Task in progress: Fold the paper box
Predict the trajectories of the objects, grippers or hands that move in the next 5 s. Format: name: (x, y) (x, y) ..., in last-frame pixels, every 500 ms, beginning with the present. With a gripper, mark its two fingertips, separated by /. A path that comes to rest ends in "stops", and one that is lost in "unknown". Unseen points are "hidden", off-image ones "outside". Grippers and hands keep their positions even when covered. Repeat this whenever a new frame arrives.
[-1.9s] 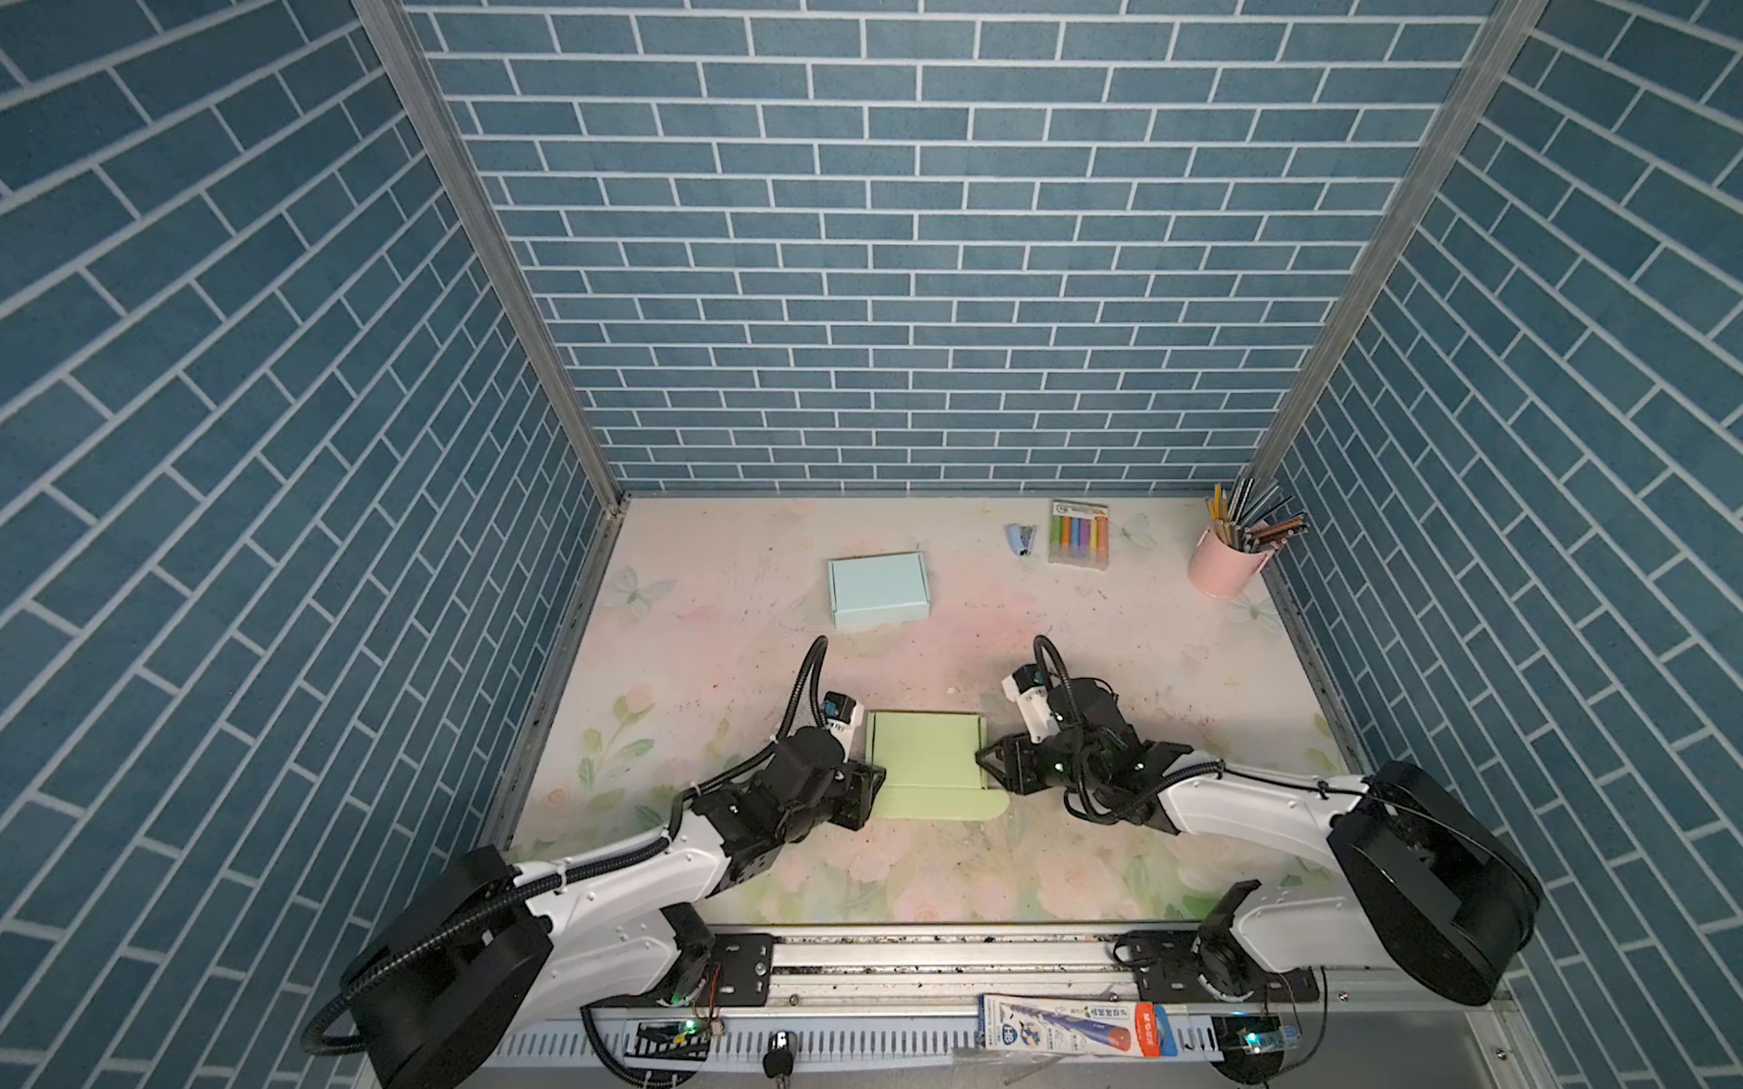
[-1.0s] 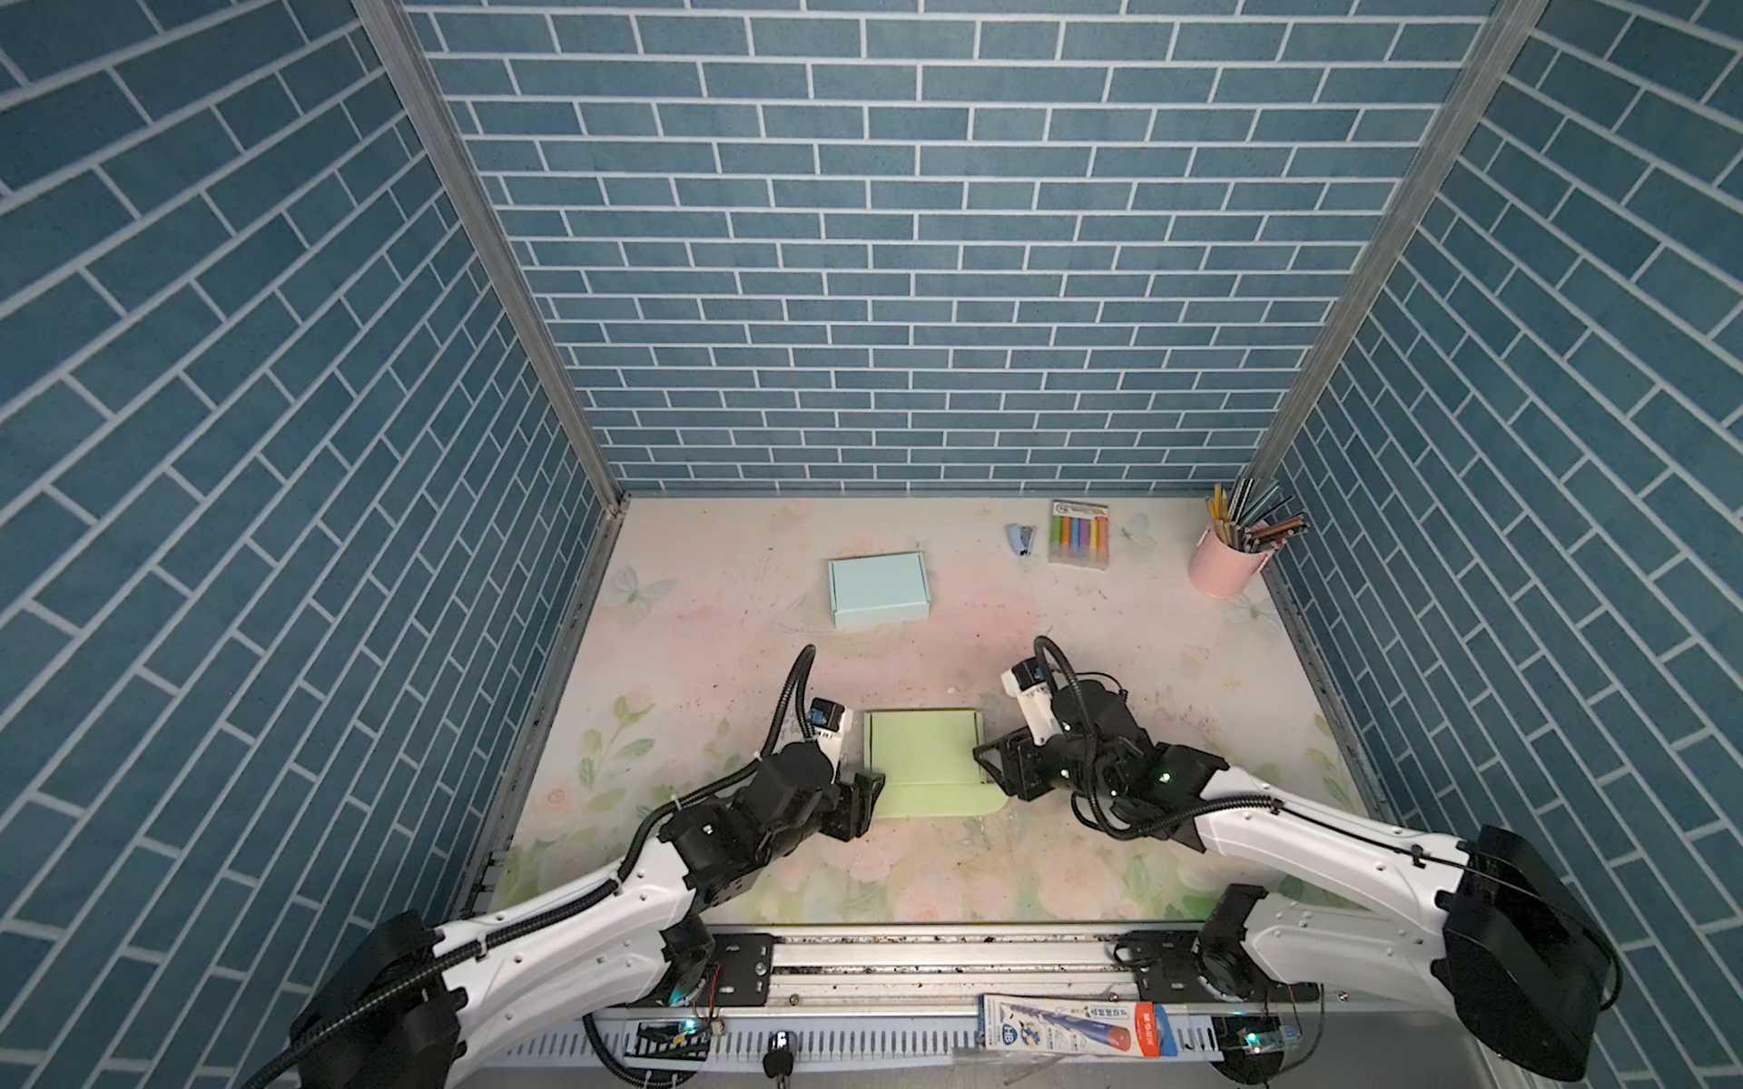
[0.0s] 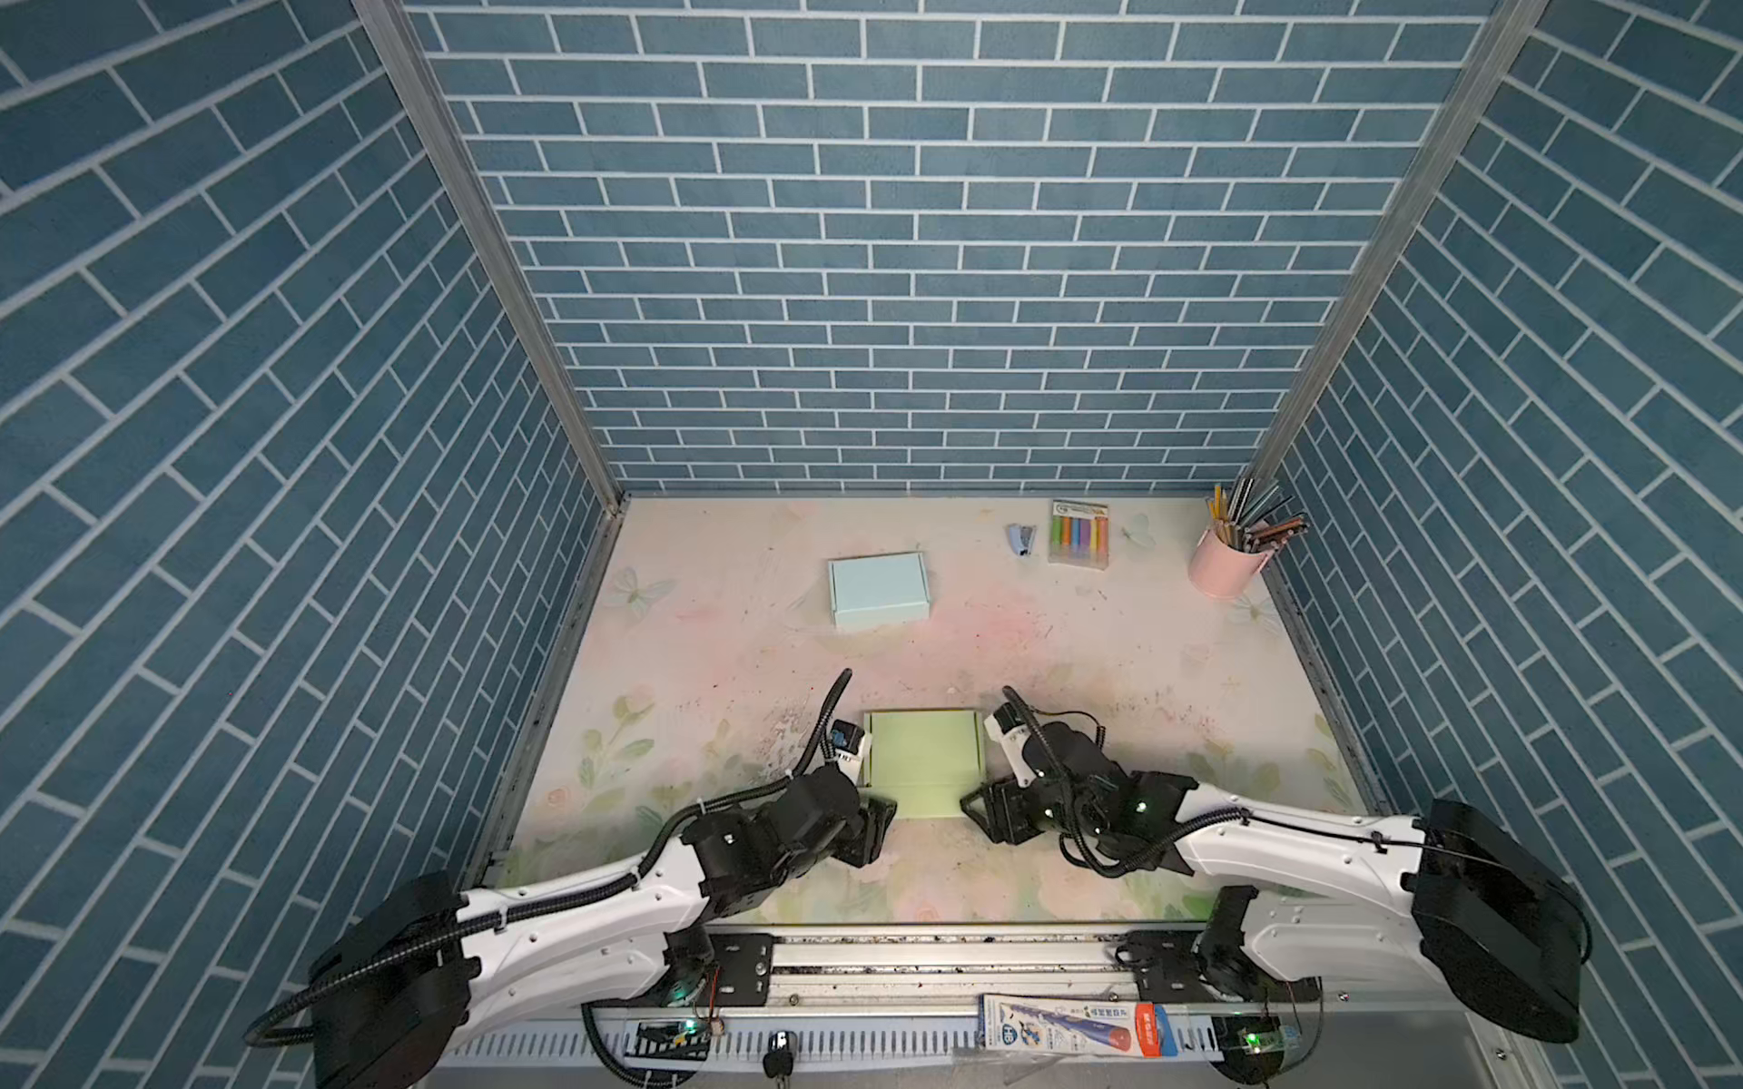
robot's left gripper: (856, 793)/(894, 808) (863, 804)/(898, 817) (869, 809)/(901, 821) (871, 809)/(894, 817) (871, 803)/(892, 811) (866, 798)/(885, 804) (859, 777)/(882, 785) (840, 764)/(884, 779) (847, 756)/(880, 768) (890, 788)/(900, 794) (902, 799)/(910, 804)
robot's right gripper: (963, 805)/(995, 793) (953, 815)/(984, 802) (952, 813)/(982, 802) (958, 806)/(984, 798) (960, 807)/(985, 799) (959, 801)/(985, 792) (974, 771)/(1009, 761) (969, 704)/(1012, 694) (940, 686)/(979, 670) (921, 692)/(958, 675) (914, 708)/(947, 691)

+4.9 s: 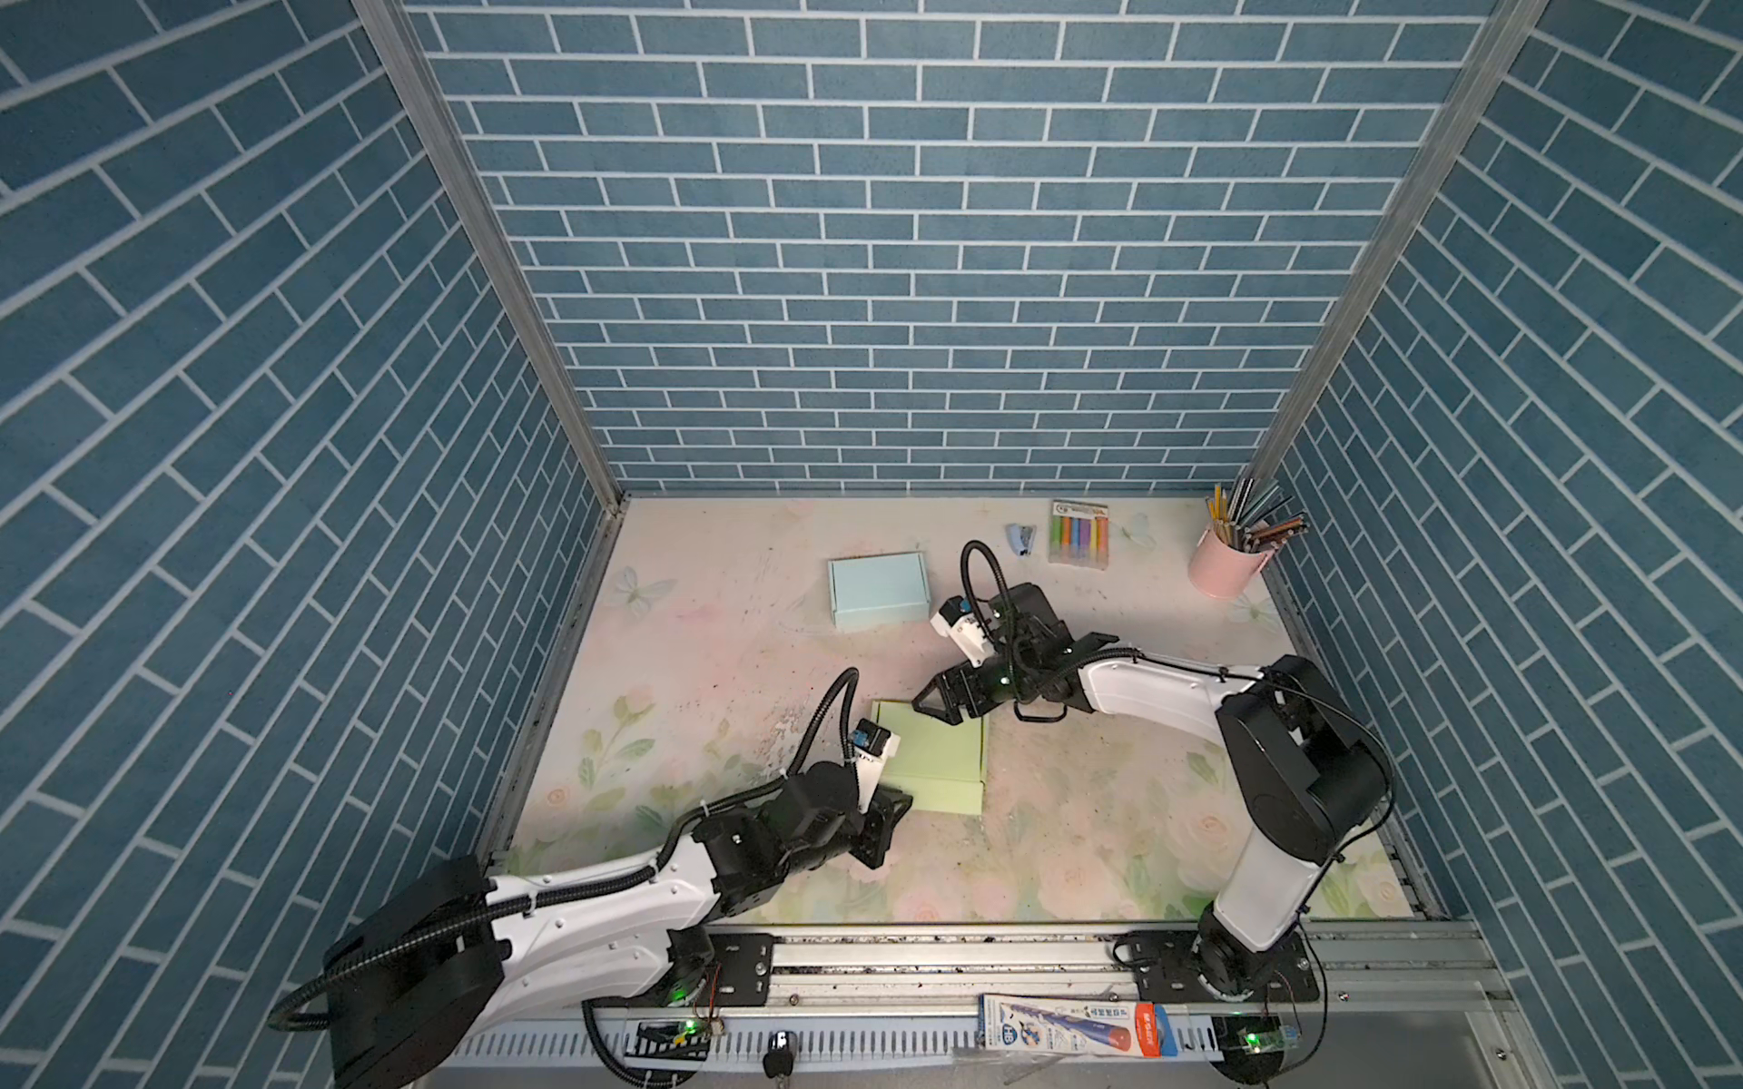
light green paper box: (929, 757) (926, 757) (926, 762) (926, 760) (926, 755) (925, 757) (923, 757) (923, 757) (920, 757) (904, 730) (893, 702)
robot's left gripper: (903, 796)/(911, 801) (896, 806)/(905, 811) (893, 807)/(901, 811) (894, 801)/(903, 805) (893, 792)/(907, 800) (879, 791)/(901, 803) (836, 705)/(877, 714) (844, 717)/(884, 727) (847, 738)/(878, 744) (849, 734)/(871, 738) (836, 702)/(862, 704)
robot's right gripper: (914, 706)/(948, 688) (914, 725)/(948, 706) (912, 739)/(943, 719) (902, 754)/(929, 734) (901, 747)/(929, 728) (914, 730)/(951, 710) (963, 746)/(1004, 726) (952, 801)/(989, 788) (948, 785)/(977, 777) (931, 728)/(958, 721) (918, 703)/(948, 695)

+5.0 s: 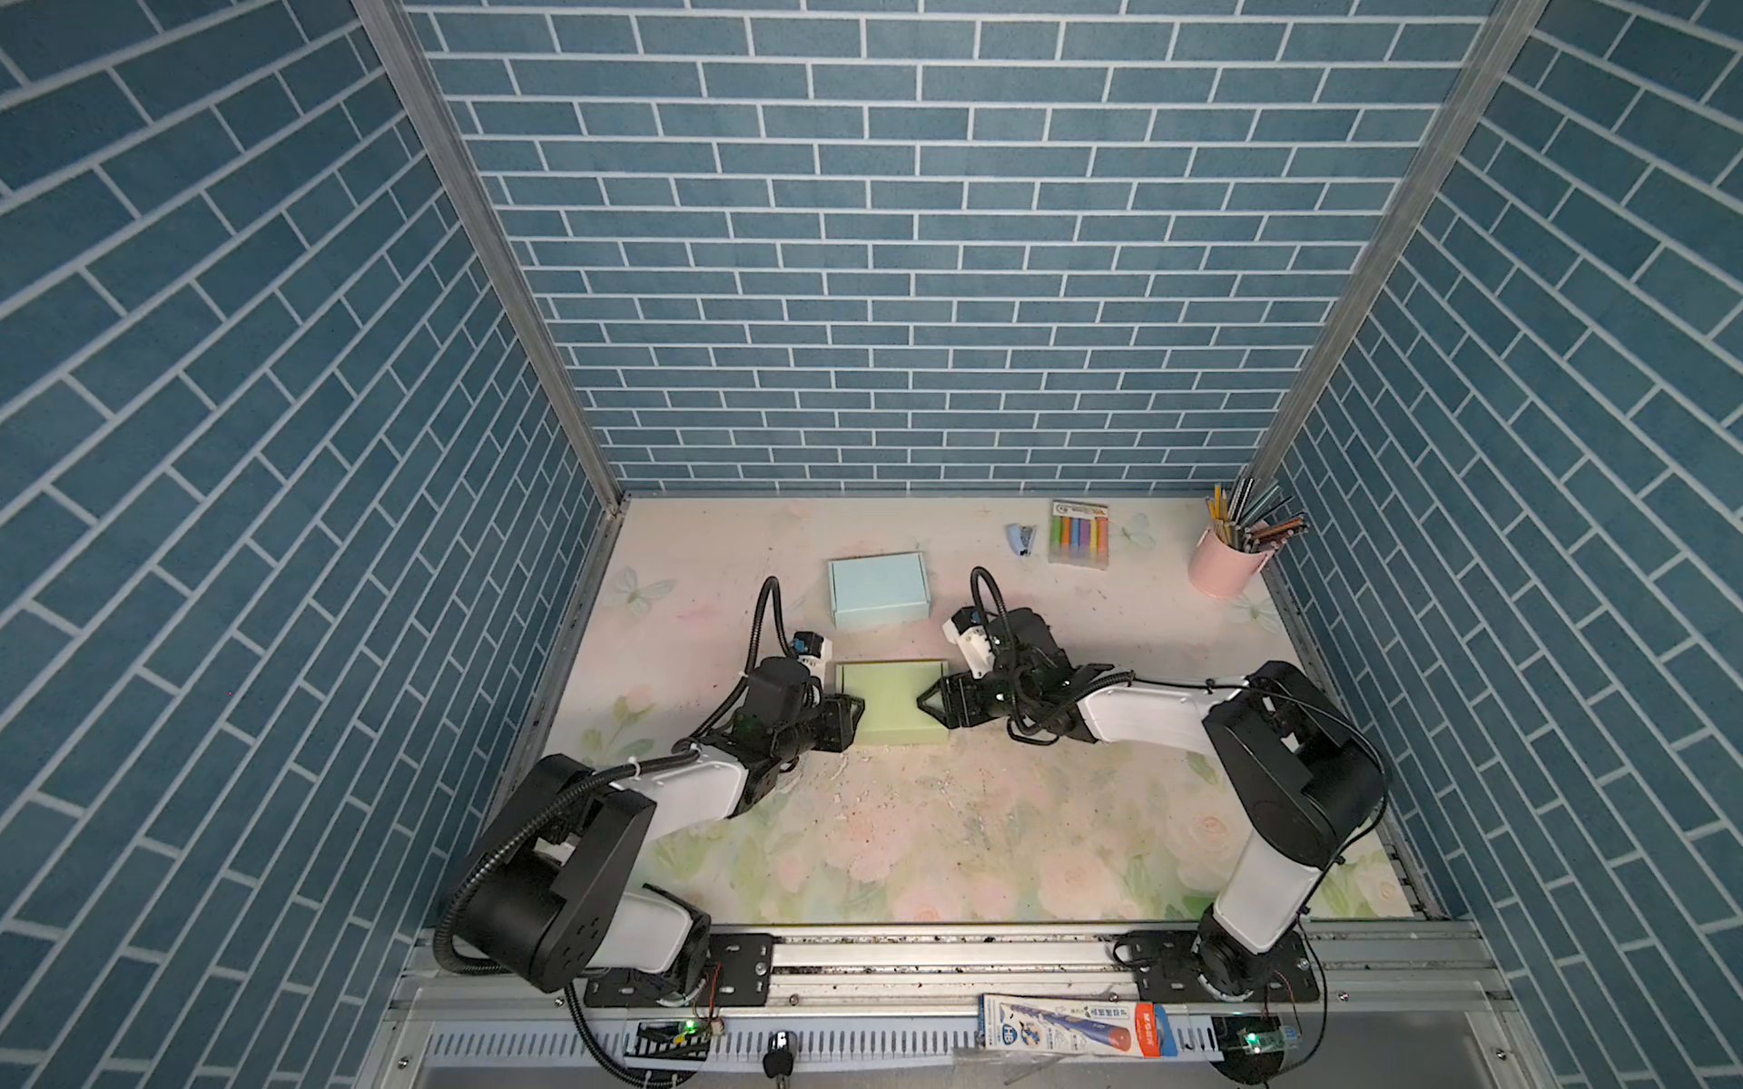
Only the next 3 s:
robot's left gripper: (836, 702)/(862, 704) (785, 690)/(839, 691) (719, 675)/(781, 663) (661, 672)/(726, 657) (649, 674)/(712, 661) (660, 654)/(721, 642) (659, 646)/(720, 634)
robot's right gripper: (918, 703)/(948, 695) (976, 662)/(1026, 651) (1115, 647)/(1184, 651) (1190, 659)/(1263, 679) (1173, 657)/(1244, 672) (1176, 637)/(1244, 652) (1175, 638)/(1243, 652)

